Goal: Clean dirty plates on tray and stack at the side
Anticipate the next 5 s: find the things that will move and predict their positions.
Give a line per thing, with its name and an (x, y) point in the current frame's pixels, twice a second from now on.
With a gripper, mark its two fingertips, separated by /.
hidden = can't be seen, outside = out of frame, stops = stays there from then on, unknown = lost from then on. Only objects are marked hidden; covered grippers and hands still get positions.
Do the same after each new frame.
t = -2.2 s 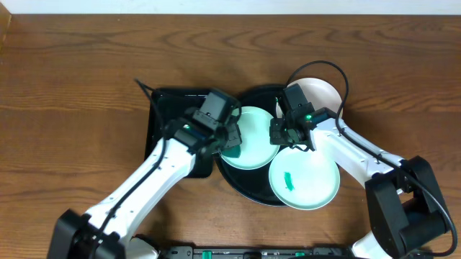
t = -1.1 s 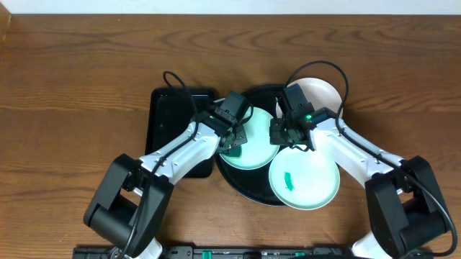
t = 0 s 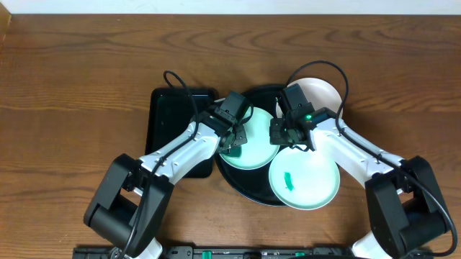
green sponge: (232, 141) (232, 141) (232, 141) (232, 141) (233, 141) (233, 140) (236, 141) (237, 138) (238, 133) stops
robot's left gripper: (230, 137)/(232, 137) (230, 137)/(232, 137) (230, 137)/(231, 137) (230, 138)/(231, 137) (232, 138)/(233, 138) (233, 138)/(234, 138) (236, 139)/(238, 138) (248, 122)/(249, 122) (241, 127)/(243, 127) stops
robot's right gripper: (278, 134)/(278, 134) (278, 134)/(278, 134) (278, 134)/(278, 134) (278, 134)/(278, 134) (278, 134)/(278, 134) (278, 134)/(278, 134) (278, 134)/(278, 134) (277, 134)/(278, 134) (273, 131)/(288, 130) (279, 135)/(286, 135) (279, 135)/(286, 135)

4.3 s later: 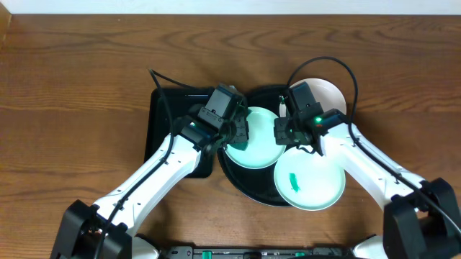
green sponge: (239, 131) (239, 131) (239, 131) (239, 131) (239, 131) (239, 131) (238, 130) (238, 131) (239, 134) (241, 137) (245, 141)
robot's left gripper: (239, 126)/(241, 126) (238, 126)/(240, 125) (238, 126)/(240, 125) (238, 126)/(240, 125) (238, 126)/(240, 125) (238, 126)/(240, 125) (237, 125)/(239, 125) (236, 128)/(238, 128) (237, 131)/(239, 131) (239, 133)/(241, 133) (243, 134)/(245, 134)

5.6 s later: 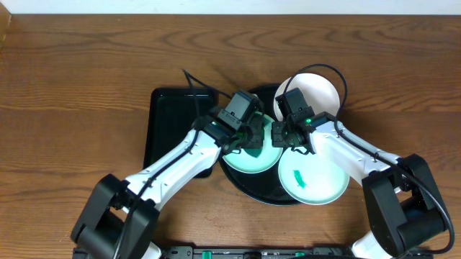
green sponge: (254, 137) (246, 140) (242, 144) (243, 147) (242, 152) (239, 152) (238, 149) (240, 147) (242, 142) (244, 133) (237, 130)
robot's left gripper: (256, 134)/(258, 134) (241, 130)/(243, 130) (239, 142)/(241, 142) (243, 145)/(244, 145) (253, 148)/(254, 148) (233, 147)/(235, 147) (235, 146)/(237, 145) (239, 143)/(241, 143) (250, 140)/(252, 140) (245, 129)/(247, 129) (235, 125)/(236, 125)

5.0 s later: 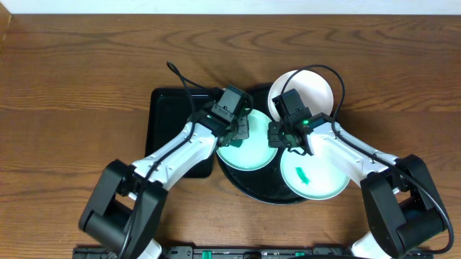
green sponge: (237, 130) (236, 133) (242, 138) (246, 140) (241, 133) (232, 138) (232, 139) (224, 128) (210, 125) (188, 135) (166, 145)
robot's left gripper: (235, 125)/(236, 125) (235, 128)/(237, 128) (243, 135)/(244, 134) (254, 137)/(255, 137) (236, 132)/(238, 131) (229, 135)/(230, 135) (245, 136)/(246, 136) (248, 132)/(250, 131) (182, 127)/(184, 126) (159, 140)/(160, 139) (161, 145)/(163, 144)

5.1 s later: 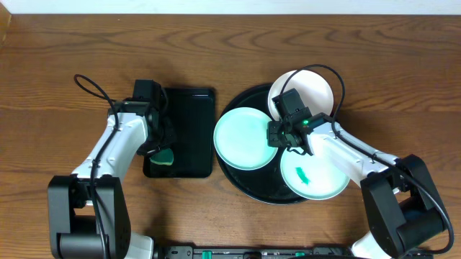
mint green plate: (246, 139) (246, 139) (246, 139) (246, 139) (246, 139) (246, 139) (247, 139) (247, 139) (252, 128) (242, 109) (205, 96)
robot's left gripper: (161, 145)/(163, 144) (162, 150)/(164, 150) (153, 147)/(169, 142) (121, 125)/(148, 112) stops
robot's right gripper: (271, 135)/(279, 136) (268, 135)/(282, 136) (268, 135)/(282, 136) (268, 136)/(282, 136) (271, 136)/(279, 137) (275, 137)/(275, 137) (277, 138)/(277, 138) (277, 135)/(277, 135) (290, 136)/(290, 136) (287, 102)/(287, 102) (238, 93)/(238, 93)

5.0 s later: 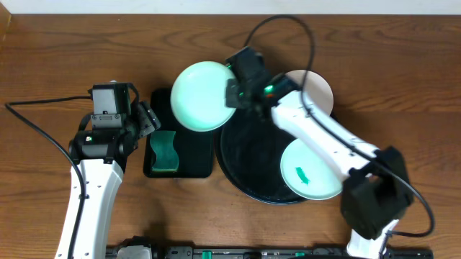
mint green plate: (205, 96) (182, 99) (183, 96) (178, 90) (174, 86) (177, 86) (177, 86) (179, 89) (177, 89) (205, 89) (223, 77)
robot's right gripper: (238, 93)/(238, 93) (214, 93)/(214, 93) (213, 86)/(213, 86) (194, 74)/(194, 74) (185, 69)/(185, 69) (186, 69)/(186, 69) (186, 69)/(186, 69) (187, 70)/(187, 70) (189, 71)/(189, 71) (221, 84)/(221, 84) (245, 72)/(245, 72)

